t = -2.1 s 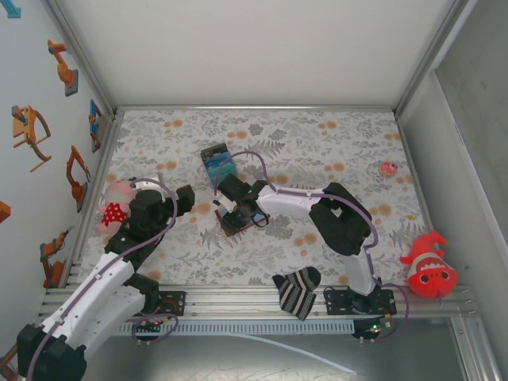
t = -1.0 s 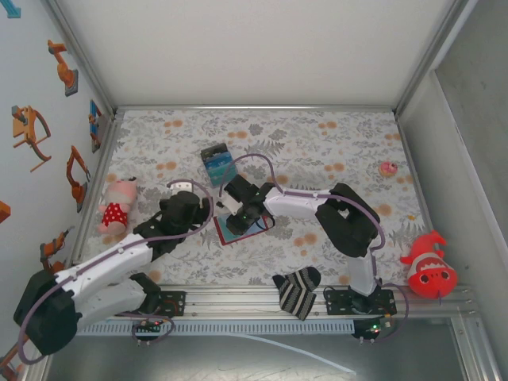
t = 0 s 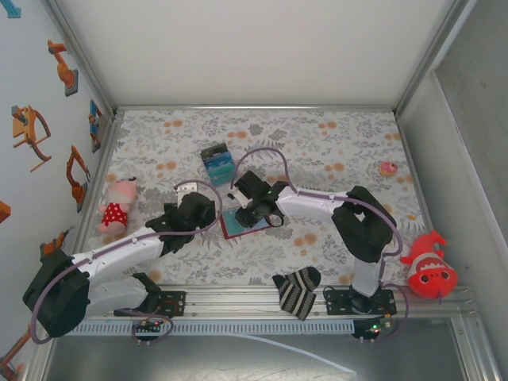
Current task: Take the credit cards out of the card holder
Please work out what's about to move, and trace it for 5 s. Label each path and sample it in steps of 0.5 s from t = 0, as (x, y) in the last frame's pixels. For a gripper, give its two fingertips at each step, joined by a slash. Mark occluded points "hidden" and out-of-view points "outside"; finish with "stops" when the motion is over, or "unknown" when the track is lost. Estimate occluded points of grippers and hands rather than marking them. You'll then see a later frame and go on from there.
teal credit card: (233, 222) (237, 222) (240, 221) (243, 221) stops
robot's left gripper: (178, 203)/(207, 203) (196, 202)/(223, 209) (205, 206)/(230, 214) (205, 207)/(230, 214) (205, 206)/(231, 213) (209, 203)/(234, 210) (219, 193)/(244, 201) (216, 196)/(242, 203) (203, 210)/(229, 215) (207, 209)/(233, 214) (208, 210)/(234, 215)
robot's right gripper: (241, 219)/(245, 216) (249, 218)/(253, 215) (253, 213)/(258, 210) (271, 203)/(276, 201) (279, 194)/(284, 193) (280, 191)/(286, 190) (280, 193)/(286, 192) (277, 197)/(282, 196) (264, 213)/(269, 212) (260, 211)/(265, 210) (259, 210)/(263, 209)

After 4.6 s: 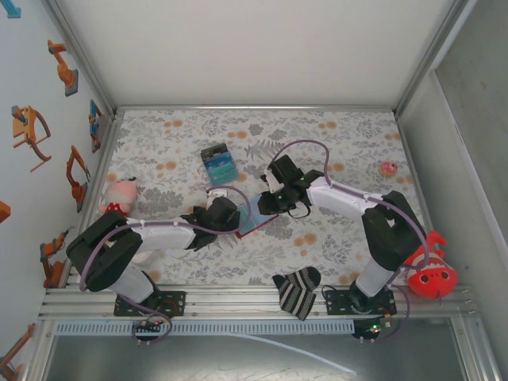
robot's right gripper: (261, 210)/(265, 209) (259, 209)/(262, 209) (255, 214)/(260, 214) (249, 215)/(255, 215) (246, 216)/(251, 216) (248, 217)/(253, 217) (249, 218)/(252, 218) (249, 218)/(249, 218) (252, 214)/(252, 214) (251, 213)/(253, 214) (247, 210)/(249, 211)

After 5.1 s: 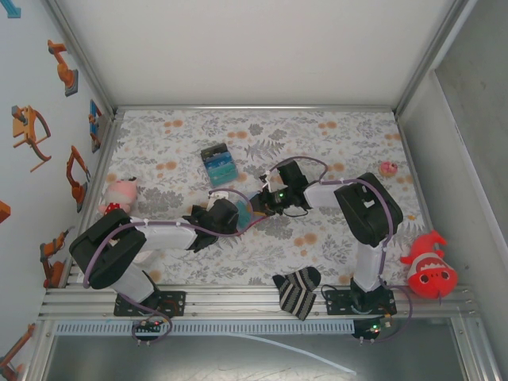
teal credit card: (243, 214) (242, 213) (248, 210) (254, 207) (251, 210) (251, 213) (250, 210) (248, 207) (243, 209) (242, 214) (238, 211)
robot's left gripper: (204, 209)/(230, 216) (204, 209)/(230, 216) (203, 209)/(229, 217) (205, 203)/(232, 212) (201, 205)/(228, 209) (203, 207)/(230, 210) (206, 210)/(232, 214) (197, 195)/(223, 201) (220, 196)/(229, 208) (235, 213)/(235, 215) (231, 211)/(231, 211)
robot's right gripper: (246, 210)/(248, 211) (245, 212)/(245, 212) (253, 209)/(253, 209) (259, 205)/(259, 205) (254, 209)/(254, 209) (254, 212)/(254, 212) (254, 213)/(254, 213) (251, 202)/(251, 202) (249, 206)/(249, 206) (247, 215)/(247, 215) (247, 213)/(251, 198)

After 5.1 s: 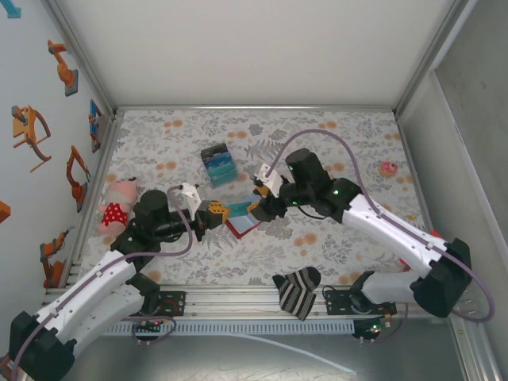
teal credit card: (237, 210) (232, 198) (233, 193) (236, 199) (240, 204) (244, 209) (231, 194) (225, 178) (224, 175) stops
robot's left gripper: (229, 211)/(229, 211) (224, 200)/(224, 200) (224, 195)/(224, 195) (218, 191)/(224, 202) (232, 198)/(237, 209) (241, 210)/(241, 210) (230, 198)/(230, 198) (224, 177)/(224, 177) (226, 169)/(226, 169) (220, 171)/(220, 171) (222, 166)/(222, 166)
robot's right gripper: (248, 209)/(254, 194) (240, 195)/(243, 183) (236, 194)/(236, 194) (244, 204)/(244, 204) (248, 213)/(248, 213) (249, 213)/(249, 213) (253, 211)/(259, 191) (260, 194)/(280, 171) (265, 184)/(289, 166) stops

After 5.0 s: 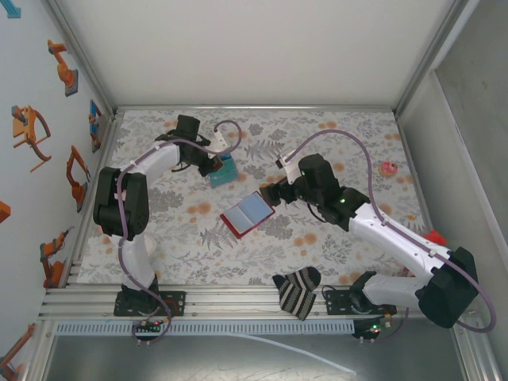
robot's left gripper: (222, 166)/(222, 166) (223, 168)/(223, 168) (225, 171)/(225, 171) (227, 173)/(227, 173) (226, 173)/(227, 178) (219, 160)/(223, 171) (206, 157)/(222, 180) (185, 173)/(209, 191) (144, 182)/(175, 187) (135, 181)/(166, 180) (141, 178)/(170, 179)
robot's right gripper: (264, 186)/(288, 169) (260, 187)/(284, 171) (259, 188)/(283, 172) (259, 188)/(283, 172) (259, 188)/(283, 172) (264, 183)/(289, 168) (275, 179)/(303, 167) (286, 178)/(316, 168) (297, 179)/(328, 172) (310, 176)/(341, 171) (329, 173)/(360, 173)

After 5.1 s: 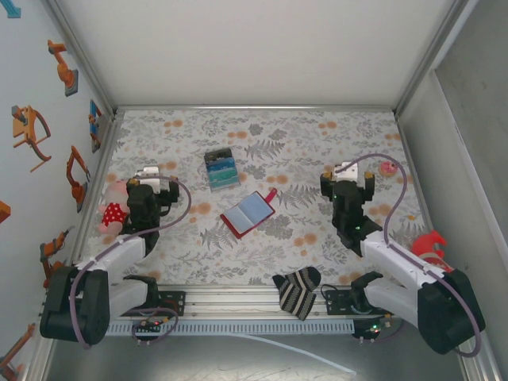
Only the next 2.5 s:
robot's right gripper: (332, 173)/(363, 174) (342, 176)/(374, 180) (347, 179)/(377, 183) (352, 175)/(382, 181) (351, 179)/(379, 185) (345, 173)/(371, 177)

